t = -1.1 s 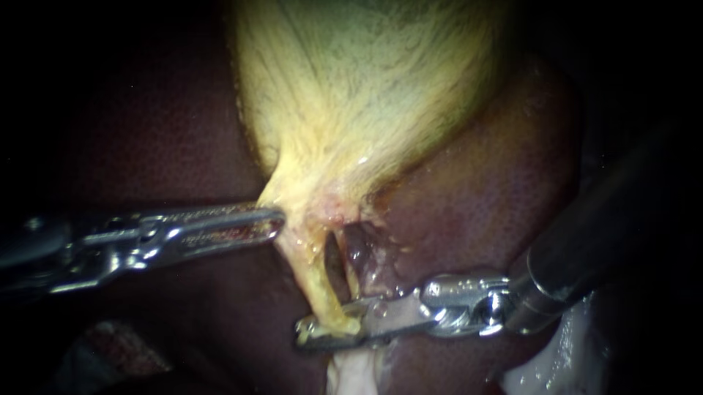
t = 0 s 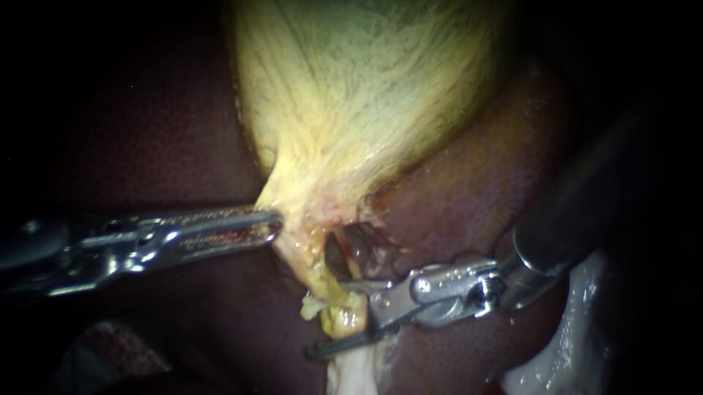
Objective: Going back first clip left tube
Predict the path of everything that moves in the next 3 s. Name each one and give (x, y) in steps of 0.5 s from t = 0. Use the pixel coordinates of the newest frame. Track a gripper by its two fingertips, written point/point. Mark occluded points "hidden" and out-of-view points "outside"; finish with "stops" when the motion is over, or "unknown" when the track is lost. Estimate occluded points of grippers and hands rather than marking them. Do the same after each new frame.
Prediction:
thick yellowish tube (cystic duct): (321, 285) (320, 289) (319, 289) (319, 287) (319, 286) (331, 283) (342, 284)
left gripper: (282, 219)/(280, 228) (279, 222)/(277, 230) (275, 221)/(274, 229) (276, 218)/(275, 227) (277, 215)/(276, 224) (299, 210)/(297, 218) (324, 213)/(322, 222)
right gripper: (321, 284)/(309, 352) (328, 279)/(313, 348) (354, 266)/(353, 331) (387, 243)/(387, 312) (421, 221)/(422, 292) (427, 226)/(429, 298) (432, 222)/(435, 296)

